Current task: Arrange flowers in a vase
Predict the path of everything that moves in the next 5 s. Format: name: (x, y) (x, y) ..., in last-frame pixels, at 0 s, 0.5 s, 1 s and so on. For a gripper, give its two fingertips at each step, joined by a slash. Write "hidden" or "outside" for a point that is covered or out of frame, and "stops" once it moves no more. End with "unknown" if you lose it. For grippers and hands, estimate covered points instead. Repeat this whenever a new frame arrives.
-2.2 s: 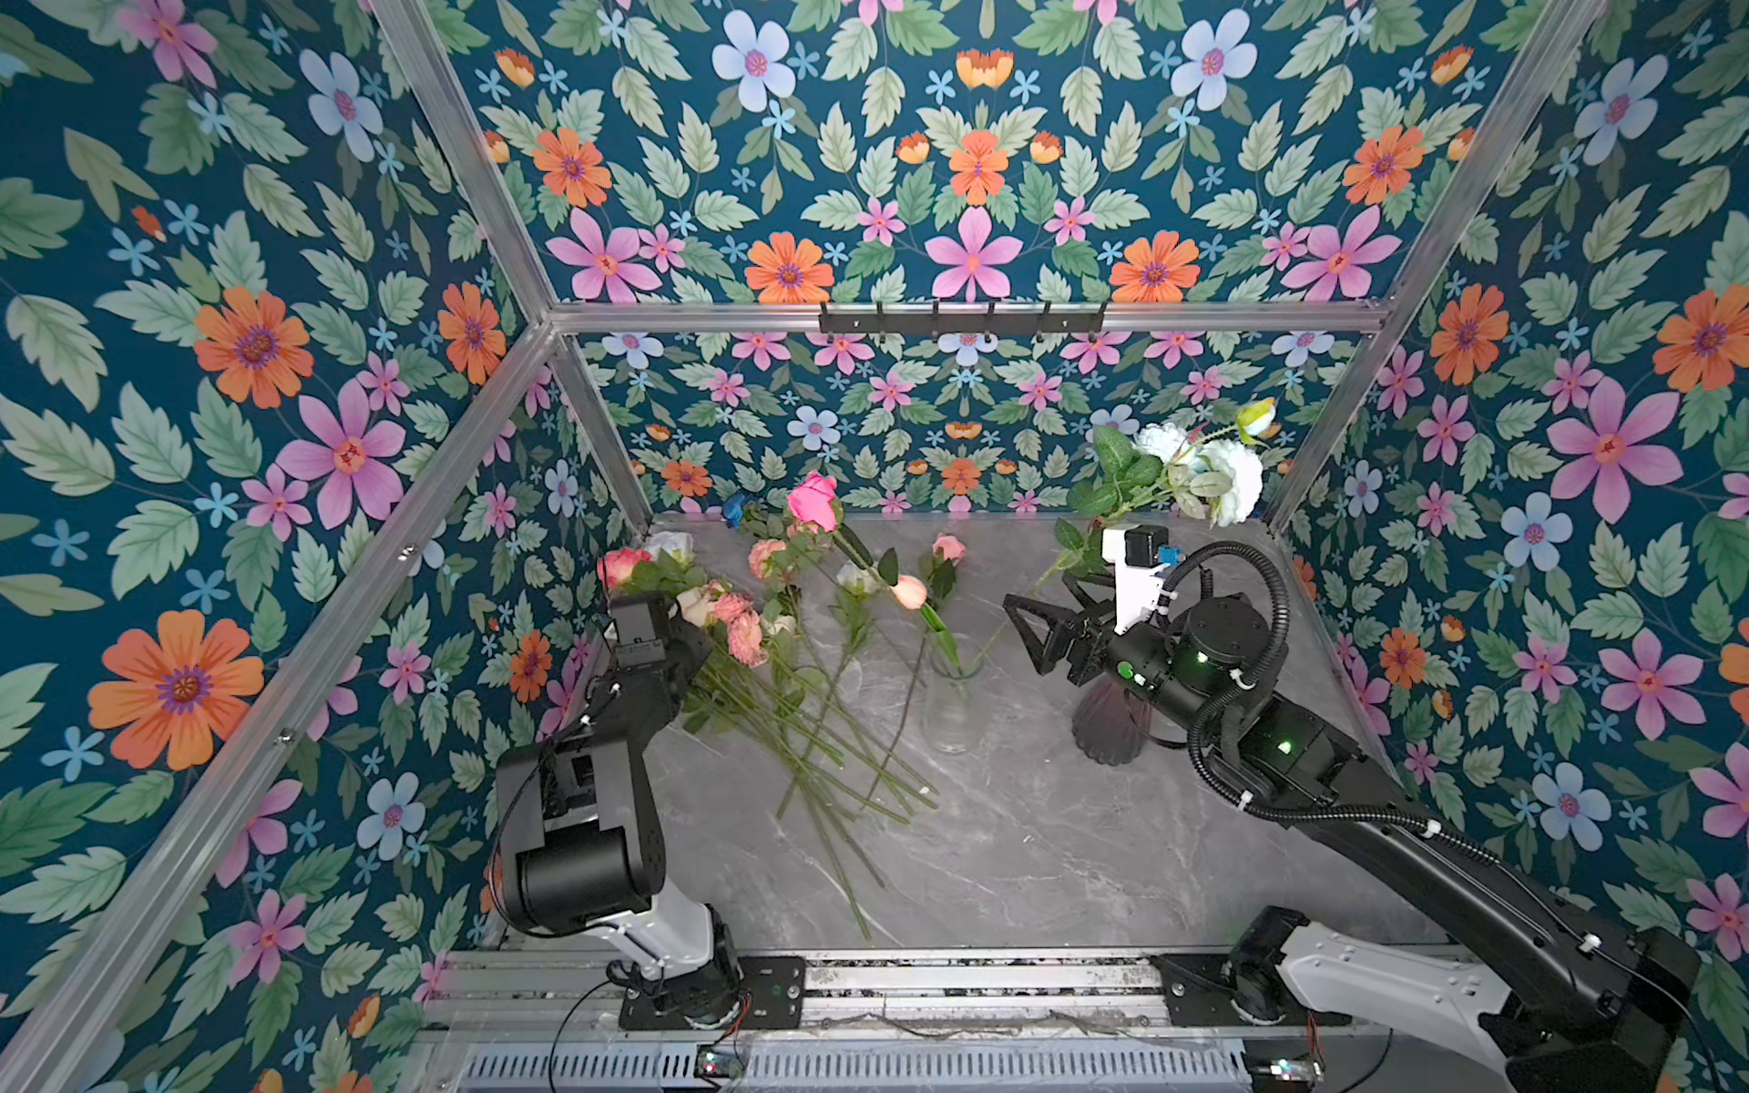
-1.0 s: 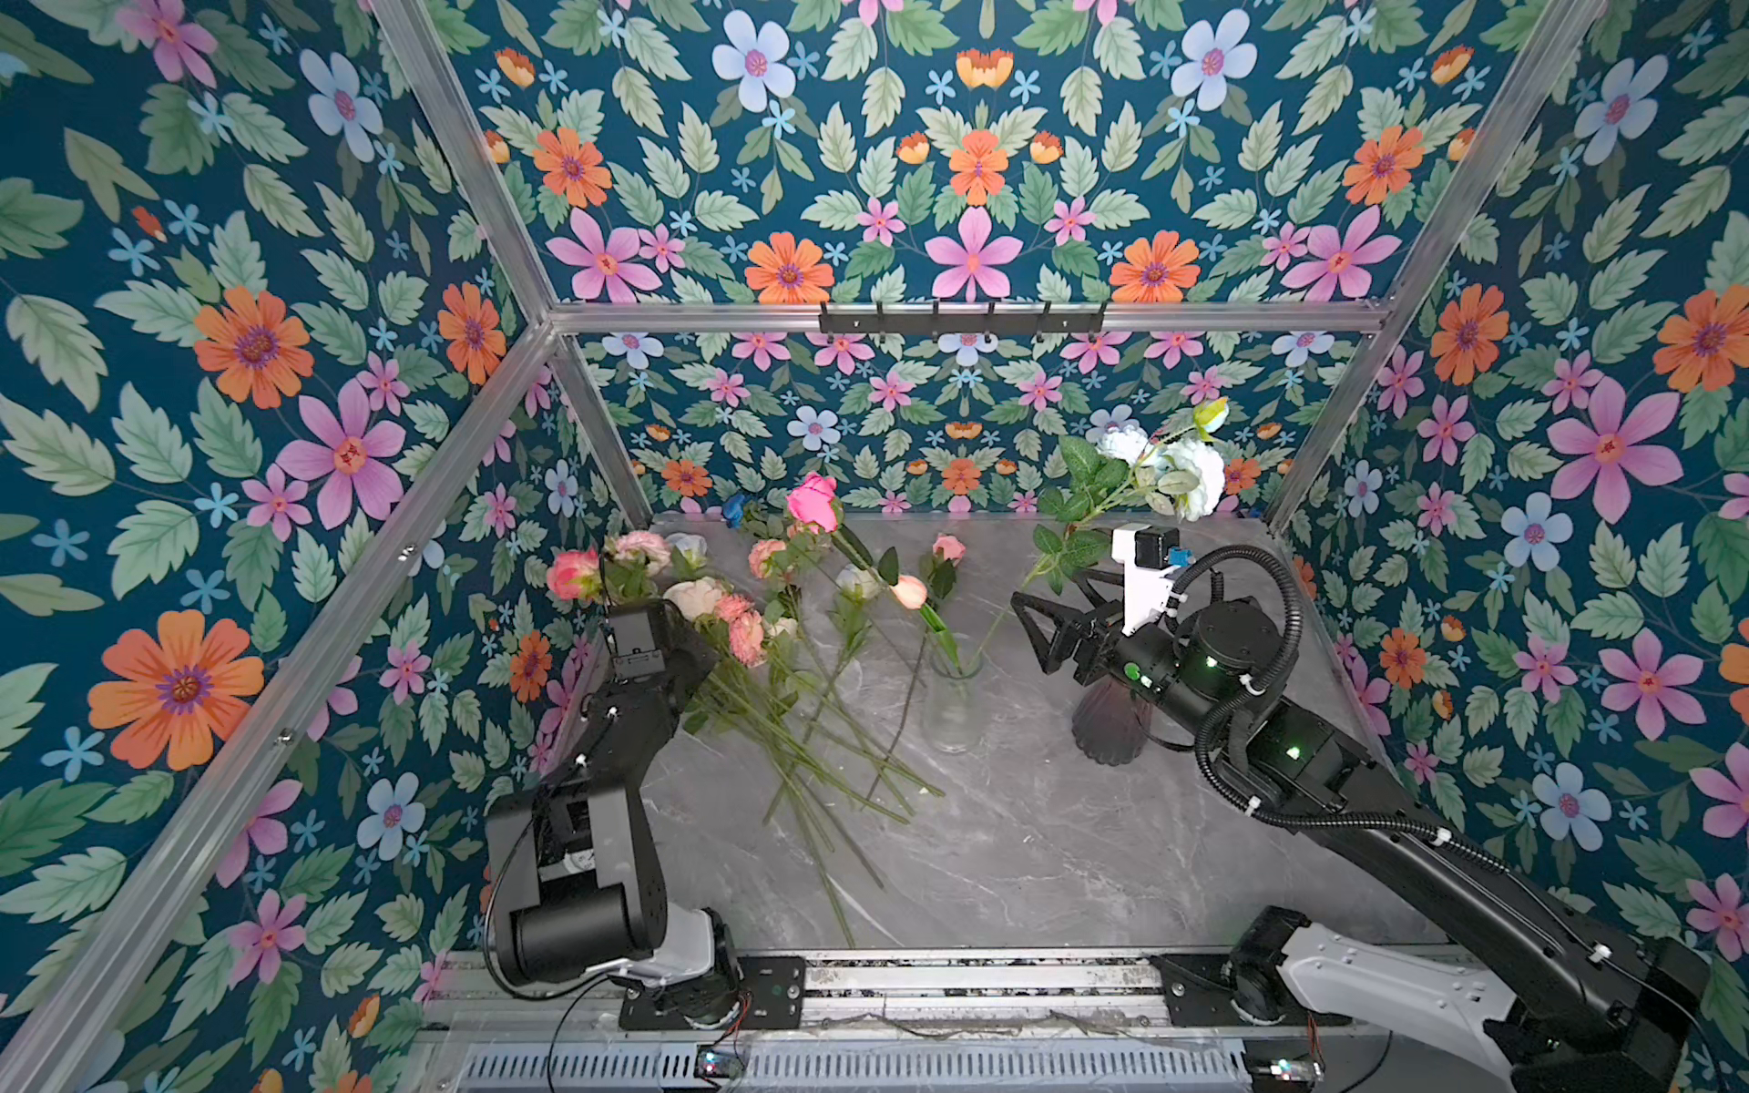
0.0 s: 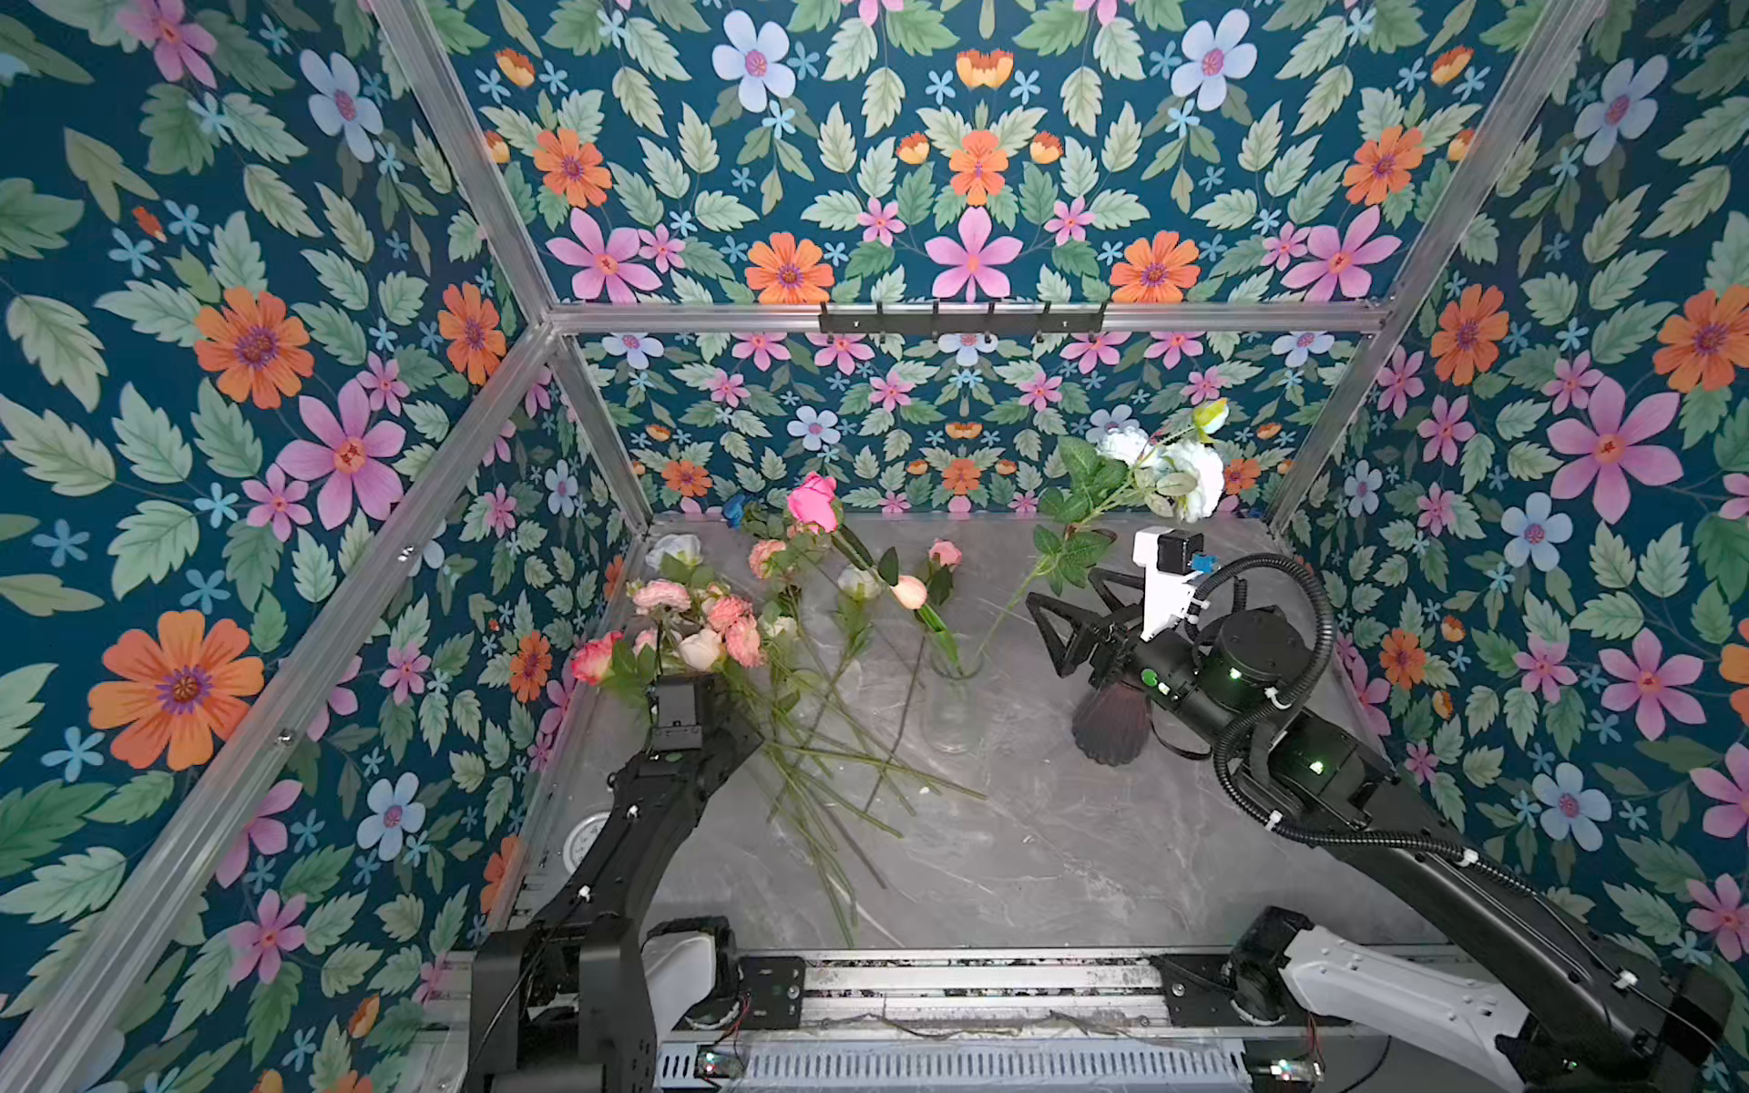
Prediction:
large coral rose: (694, 708) (696, 706) (701, 689) (612, 590) (639, 454) (735, 459) (857, 422) (971, 391) (976, 424) (976, 477) (982, 540)
robot's left gripper: (724, 748)/(748, 724) (730, 732)/(747, 714) (731, 720)/(734, 718) (666, 638)/(669, 636) (714, 574)/(717, 575) (792, 607)/(794, 610) (802, 604)/(808, 620) (709, 603)/(762, 609) (697, 649)/(754, 634) (701, 657)/(759, 640) (689, 673)/(747, 644)
robot's right gripper: (1033, 593)/(1089, 570) (1035, 591)/(1092, 568) (1036, 589)/(1093, 565) (1055, 581)/(1116, 562) (1018, 534)/(1061, 497) (763, 578)/(800, 518) (761, 576)/(762, 573) (924, 491)/(926, 489) (933, 460)/(935, 459) (935, 511)/(937, 510) (944, 573)/(946, 572)

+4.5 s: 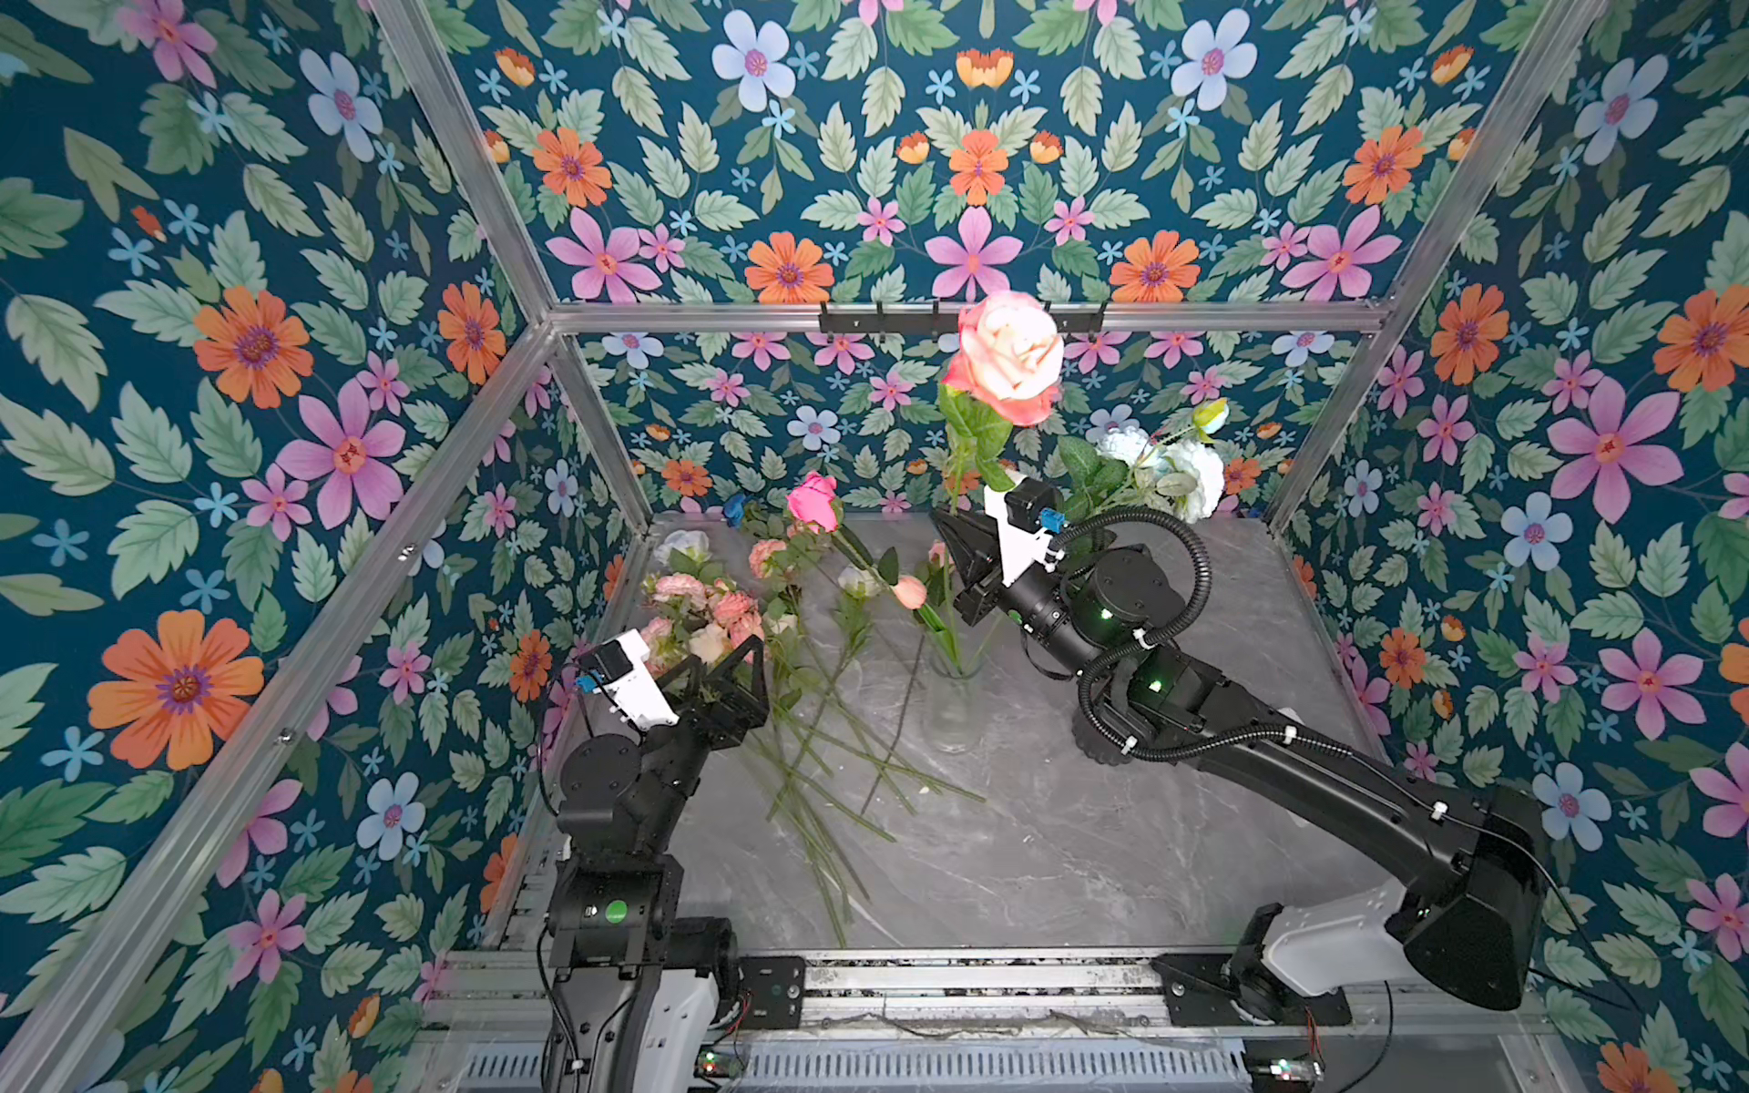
large coral rose: (976, 473) (981, 536) (965, 553) (957, 539) stops
pale pink peony stem: (738, 691) (738, 691) (738, 691) (738, 691) (722, 684) (673, 663) (665, 542) (747, 490) (857, 468) (971, 447) (1034, 392)
robot's left gripper: (701, 656)/(759, 640) (690, 671)/(748, 643) (685, 709)/(740, 668) (698, 738)/(726, 707) (712, 746)/(725, 731) (687, 692)/(689, 690) (683, 607)/(686, 606) (787, 614)/(789, 616) (835, 627)/(840, 636) (732, 624)/(788, 623) (710, 661)/(771, 641)
robot's right gripper: (936, 506)/(938, 504) (944, 569)/(945, 568) (951, 632)/(989, 609) (996, 645)/(1027, 626) (1014, 646)/(1046, 626) (1017, 643)/(1050, 623) (996, 620)/(1033, 590) (823, 574)/(858, 533) (784, 544)/(785, 543) (924, 497)/(925, 495) (984, 399)/(986, 398)

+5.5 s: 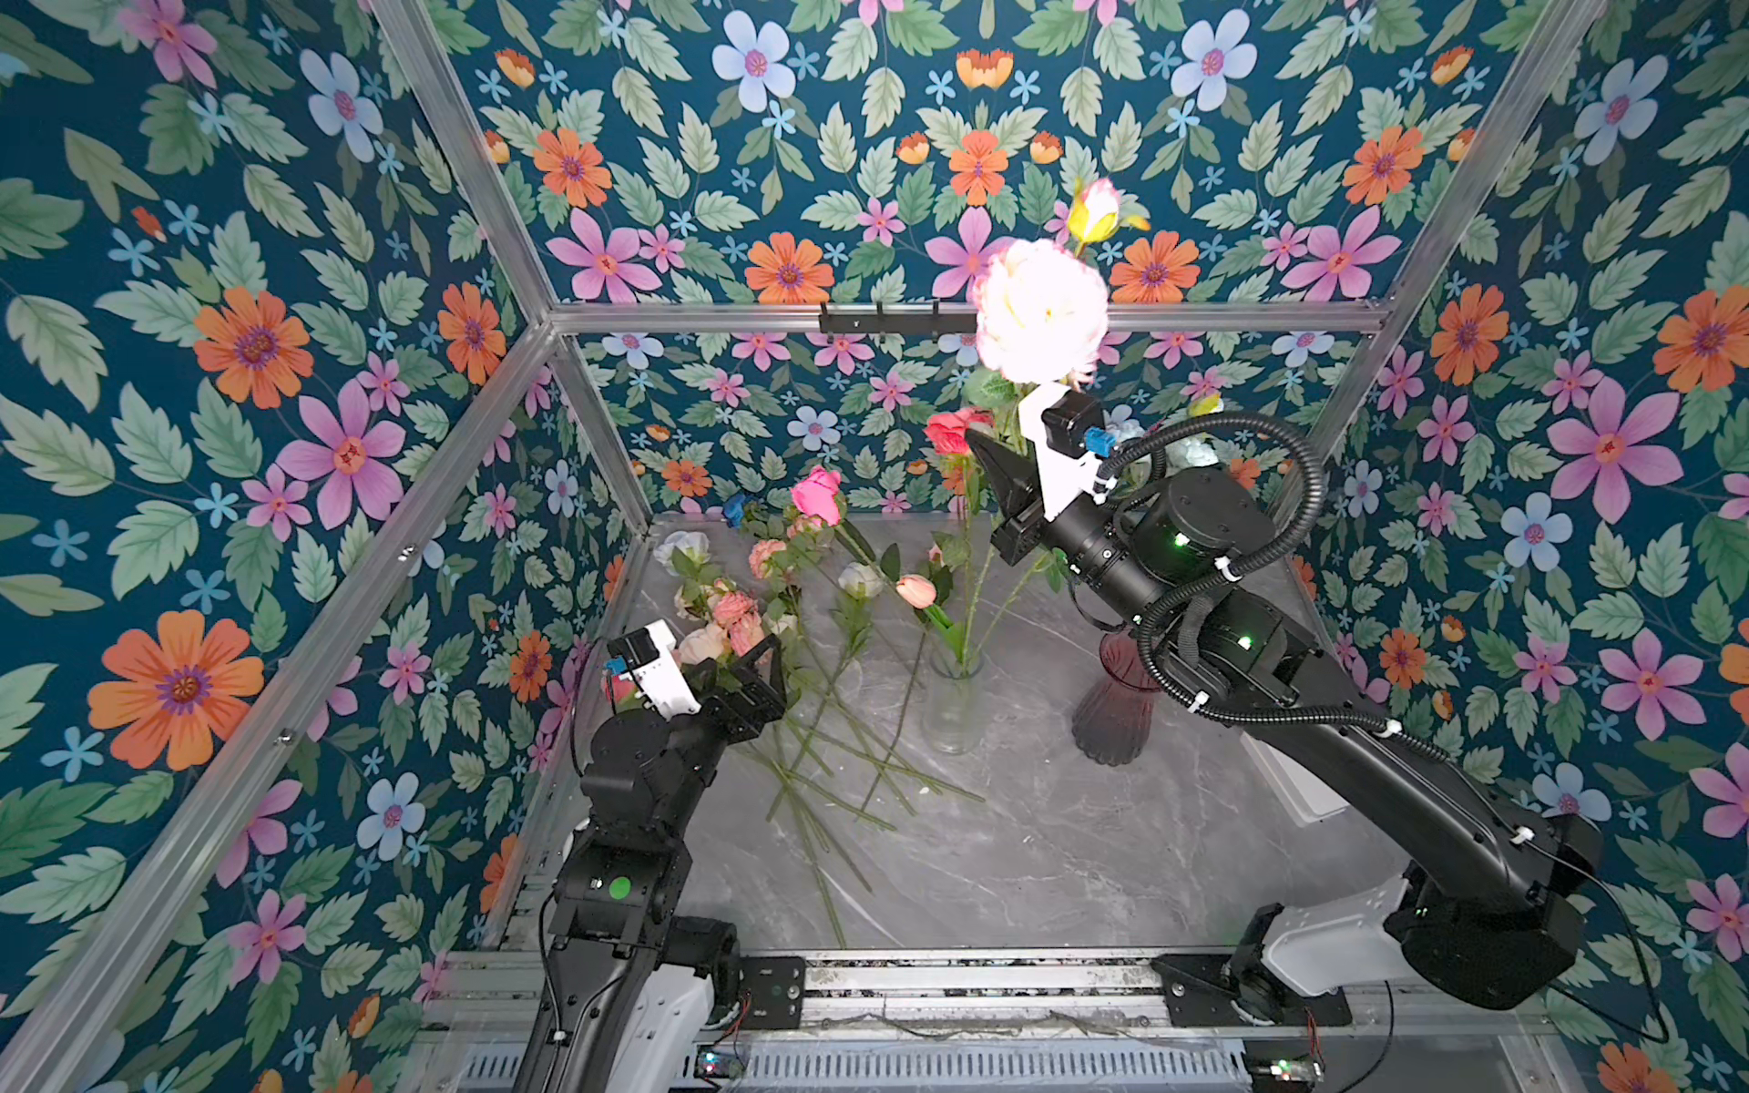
pale pink peony stem: (1014, 426) (967, 506) (976, 535) (986, 564) (995, 593) (967, 589) (940, 585) (976, 642) (962, 634) stops
hot pink rose: (872, 566) (869, 577) (868, 583) (867, 589) (866, 596) stops
robot's left gripper: (718, 660)/(778, 639) (723, 671)/(782, 648) (728, 675)/(786, 651) (731, 677)/(788, 651) (738, 688)/(791, 657) (740, 683)/(791, 652) (748, 683)/(800, 653) (742, 709)/(773, 686) (718, 753)/(737, 735) (726, 727)/(743, 710) (733, 715)/(736, 712)
robot's right gripper: (974, 425)/(976, 424) (943, 524)/(945, 522) (935, 572)/(966, 549) (943, 566)/(992, 526) (964, 582)/(1019, 539) (934, 559)/(1006, 521) (965, 623)/(1035, 579) (1035, 660)/(1099, 615) (1061, 648)/(1126, 604) stops

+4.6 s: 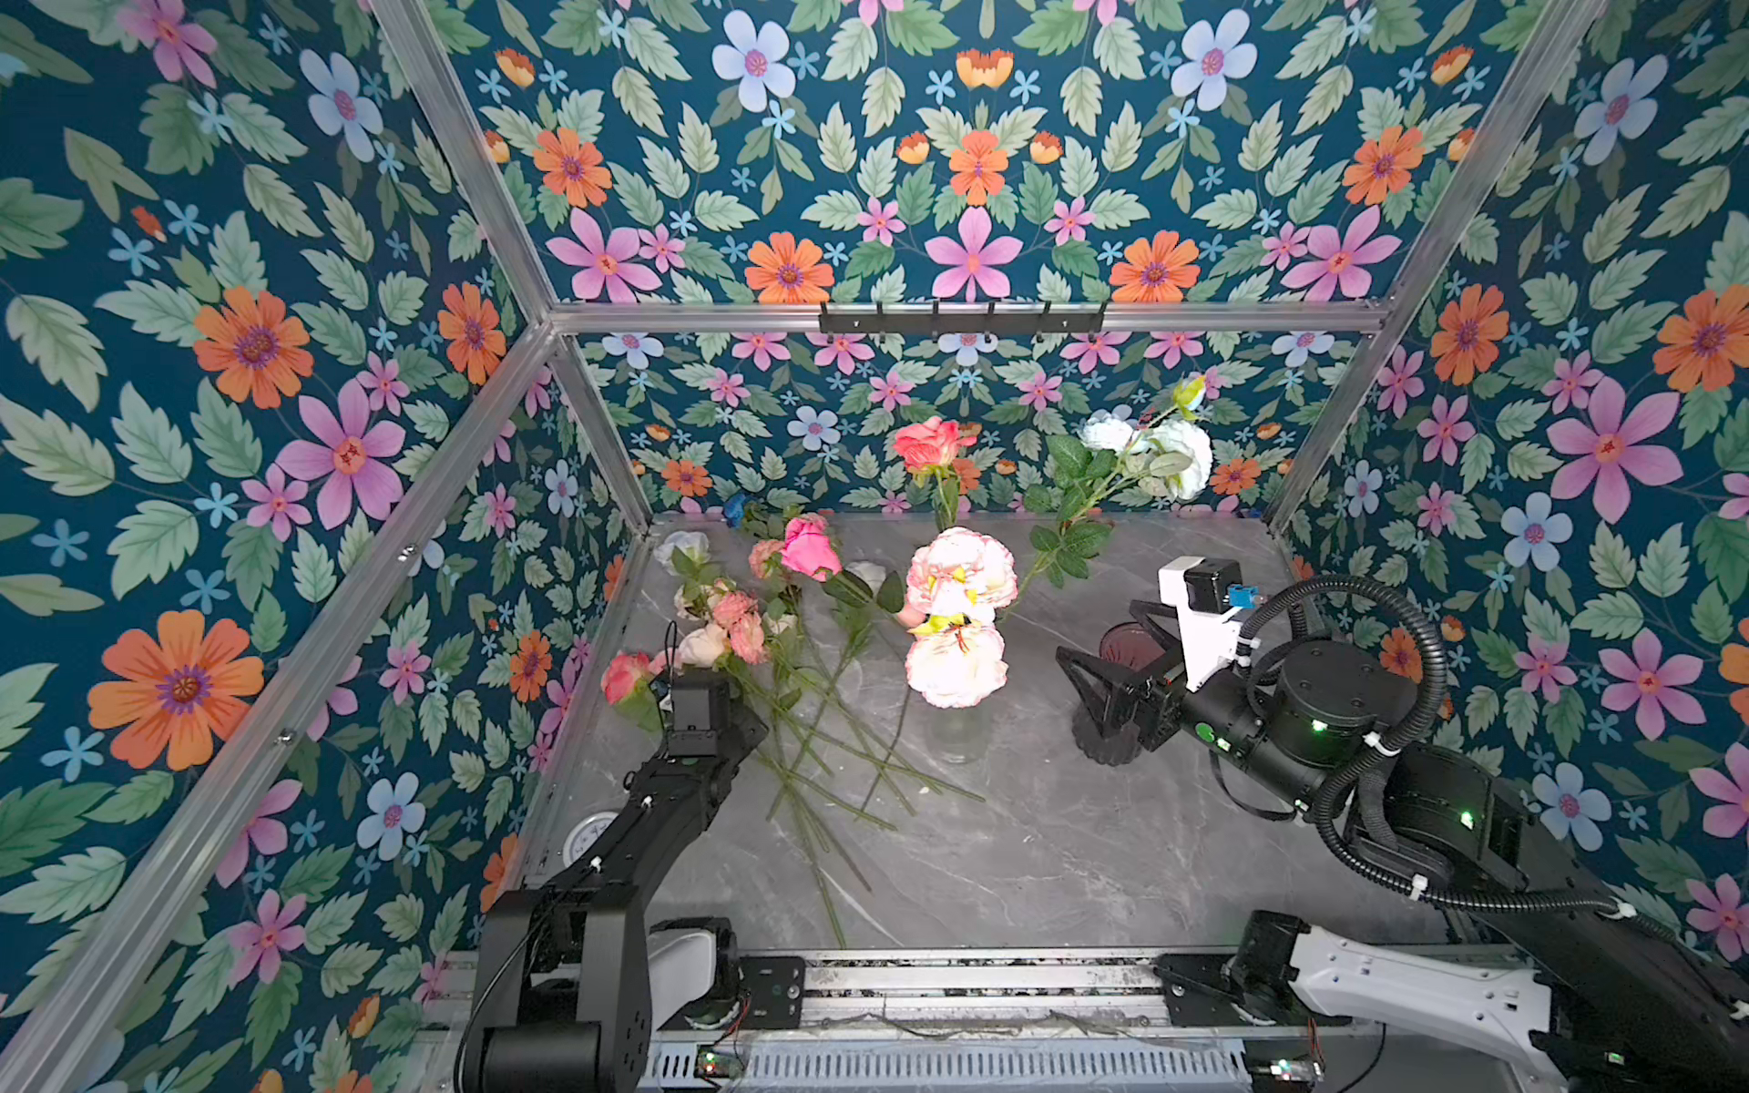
light pink rose: (727, 724) (730, 697) (675, 544) (725, 540) (776, 536) (774, 556) (847, 511) (1101, 552) (1125, 568) (1118, 515) (1085, 475)
robot's left gripper: (729, 732)/(745, 716) (726, 697)/(729, 695) (698, 592)/(701, 592) (737, 599)/(739, 601) (785, 649)/(786, 653) (794, 665)/(795, 669) (765, 607)/(798, 696) (709, 591)/(767, 631) (706, 613)/(764, 624) (721, 637)/(776, 638) (761, 658)/(807, 660)
robot's right gripper: (1063, 647)/(1129, 604) (1065, 644)/(1132, 602) (1080, 628)/(1128, 582) (940, 700)/(972, 598) (762, 666)/(805, 548) (763, 628)/(768, 613) (820, 587)/(820, 585) (1036, 637)/(1036, 634) (1134, 679)/(1134, 677) (1090, 500)/(1091, 499) (1048, 501)/(1049, 500)

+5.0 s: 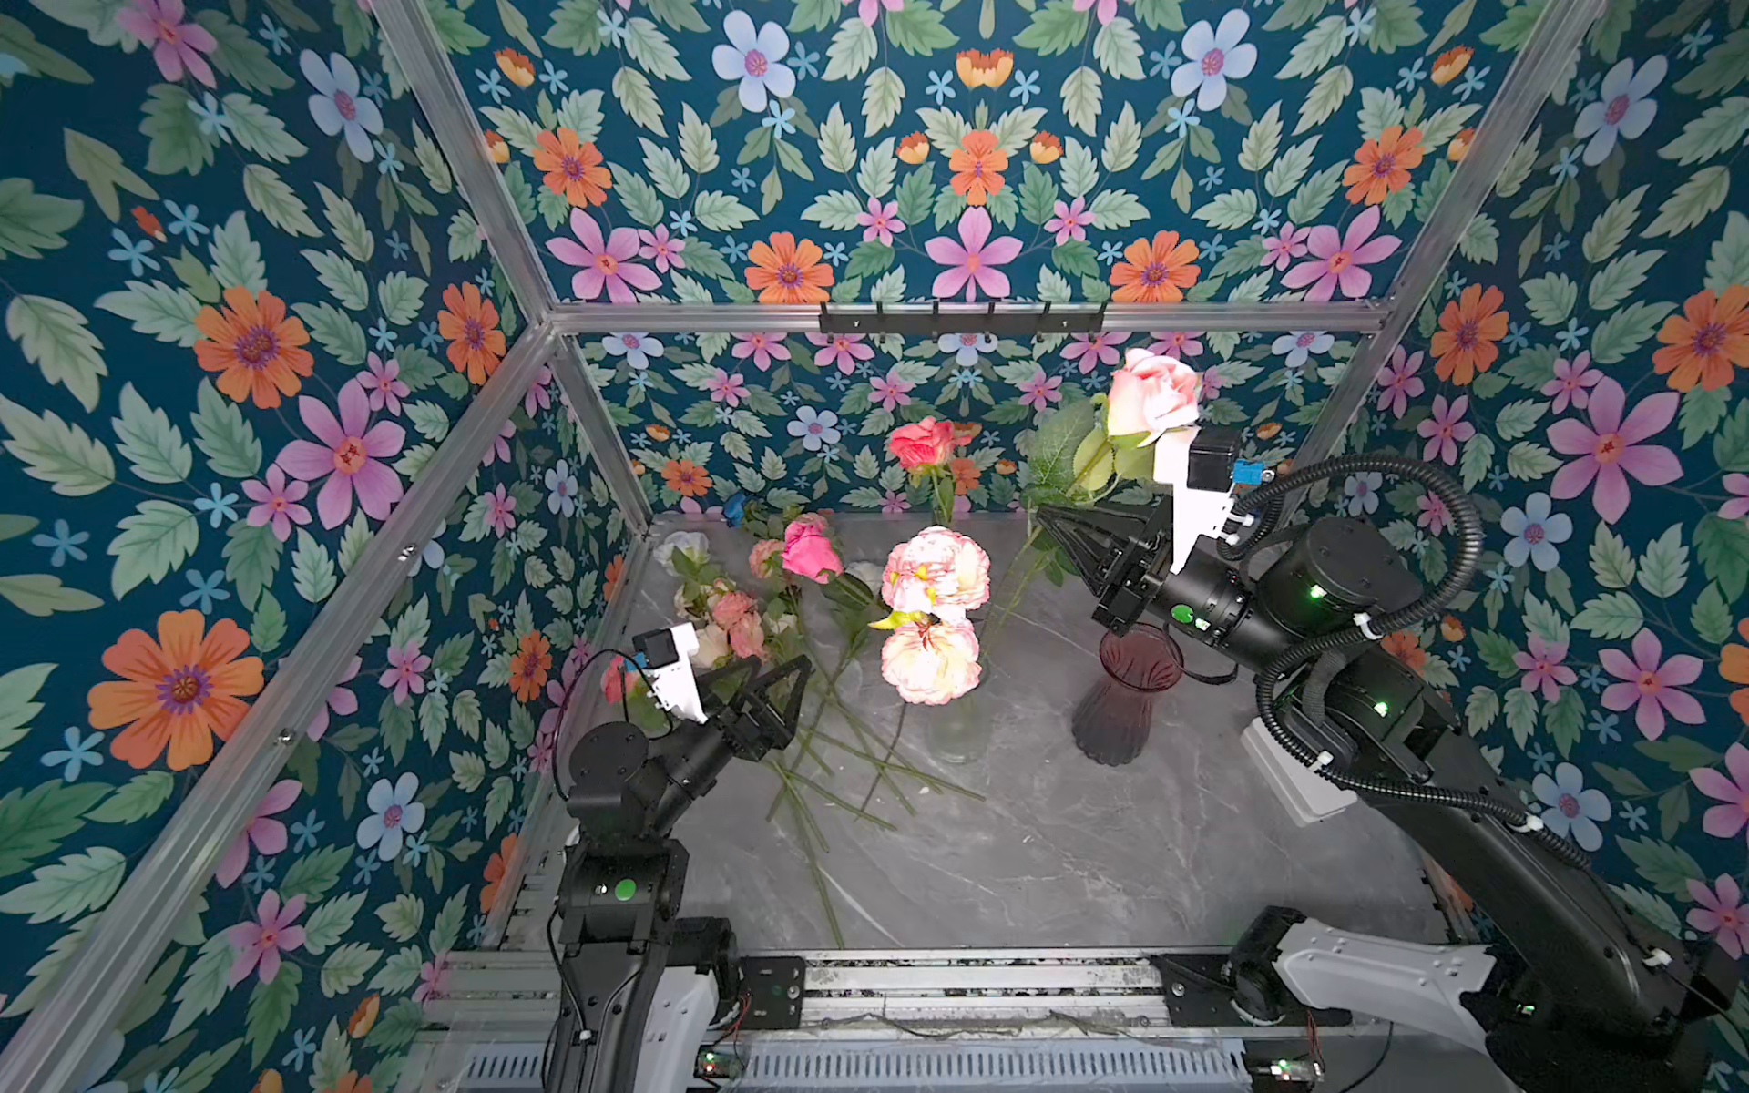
light pink rose: (1085, 475) (1036, 522) (1000, 560) stops
cream peach rose: (798, 705) (798, 705) (798, 705) (798, 705) (798, 705) (798, 705) (791, 701) (754, 683) (690, 642) (650, 581) (663, 515)
robot's left gripper: (761, 658)/(807, 660) (766, 668)/(811, 666) (761, 687)/(801, 666) (746, 686)/(787, 655) (746, 711)/(770, 683) (750, 703)/(765, 684) (755, 693)/(757, 690) (738, 689)/(740, 687) (666, 620)/(669, 618) (645, 573)/(648, 572) (677, 507)/(679, 506)
robot's right gripper: (1048, 501)/(1049, 500) (1009, 552)/(1010, 552) (987, 613)/(1007, 596) (1033, 656)/(1058, 632) (1060, 673)/(1083, 650) (1070, 677)/(1096, 654) (1073, 677)/(1099, 655) (1075, 678)/(1101, 655) (1091, 666)/(1118, 642) (1114, 649)/(1142, 622) (1127, 642)/(1155, 616)

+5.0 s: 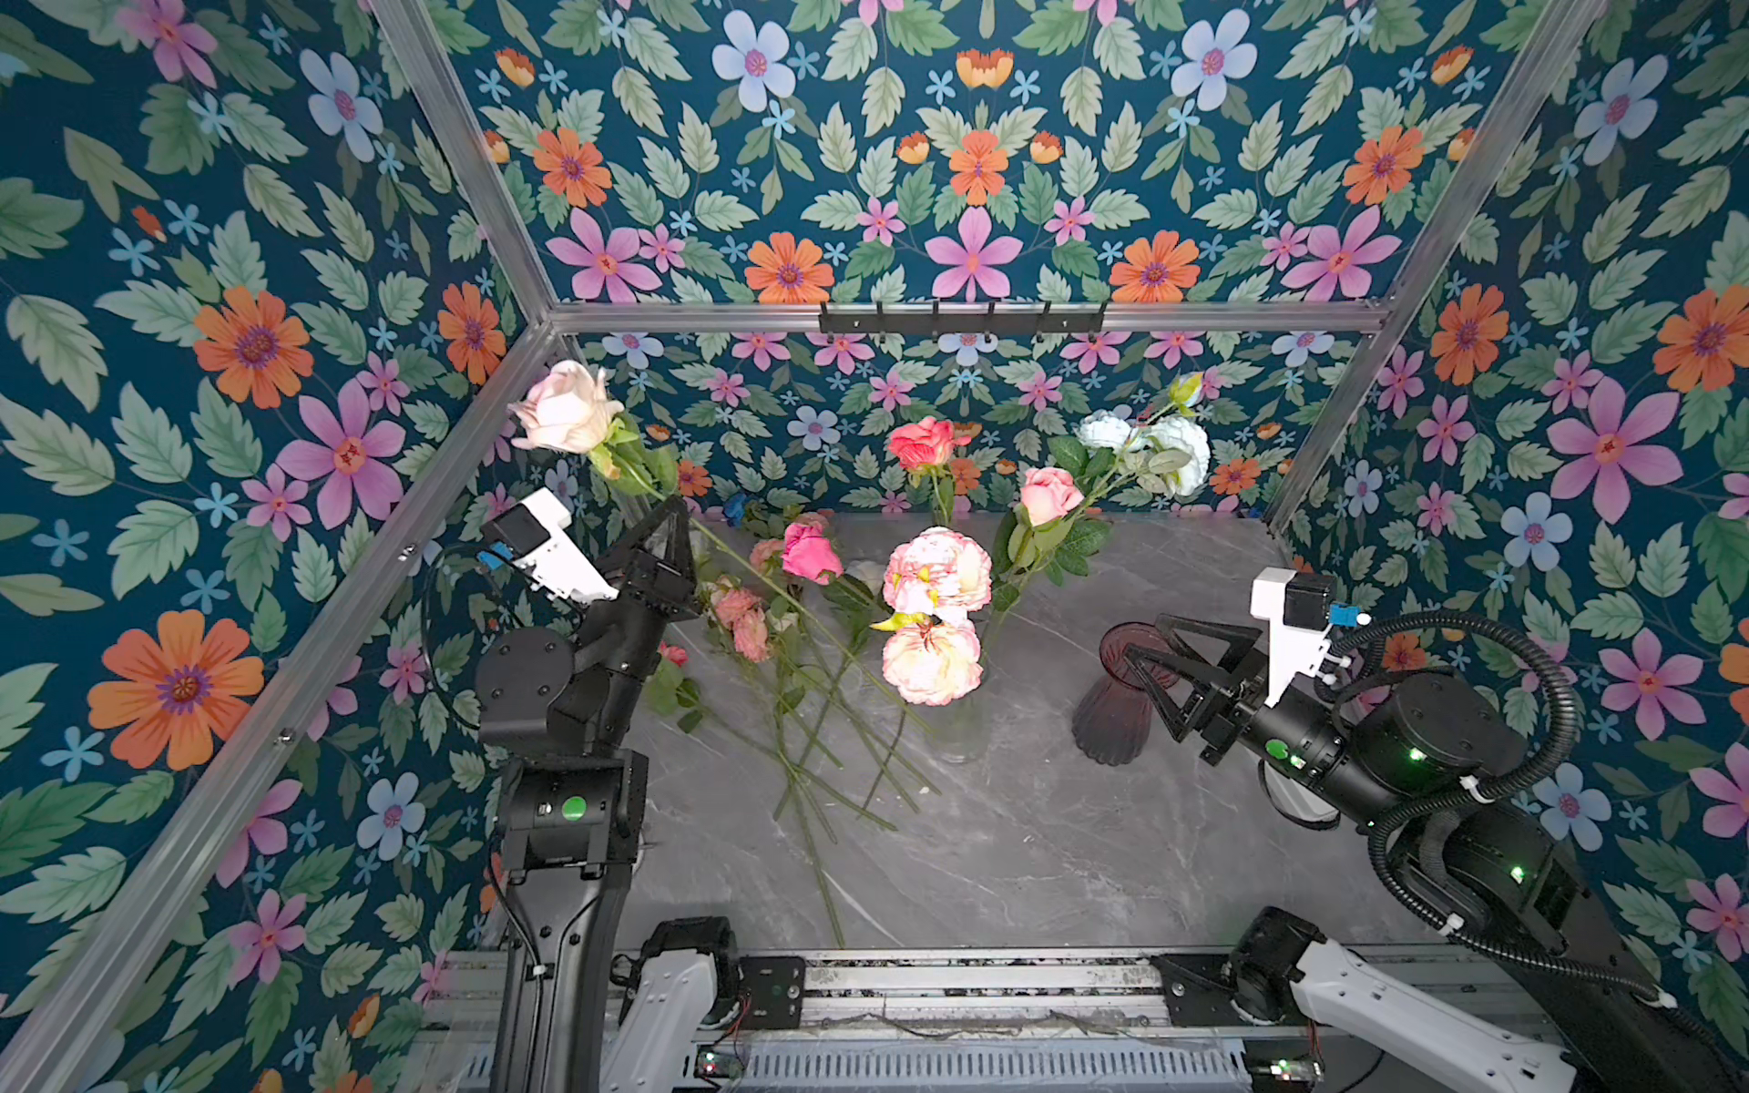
cream peach rose: (664, 511) (708, 469) (781, 451) (832, 436) (879, 483) (894, 571) (877, 590) (864, 604) stops
robot's left gripper: (677, 501)/(679, 500) (722, 478)/(725, 478) (795, 456)/(798, 457) (834, 427)/(838, 428) (887, 474)/(890, 476) (873, 479)/(924, 500) (769, 516)/(846, 535) (644, 582)/(723, 543) (653, 685)/(712, 635) (702, 711)/(726, 682) (727, 695)/(745, 676)
robot's right gripper: (1127, 642)/(1155, 616) (1119, 640)/(1147, 615) (1115, 636)/(1145, 612) (1116, 635)/(1147, 611) (1114, 635)/(1145, 611) (1115, 640)/(1146, 616) (1116, 644)/(1148, 619) (1125, 654)/(1156, 627) (1147, 670)/(1176, 641) (1155, 687)/(1182, 656) (1166, 685)/(1195, 655)

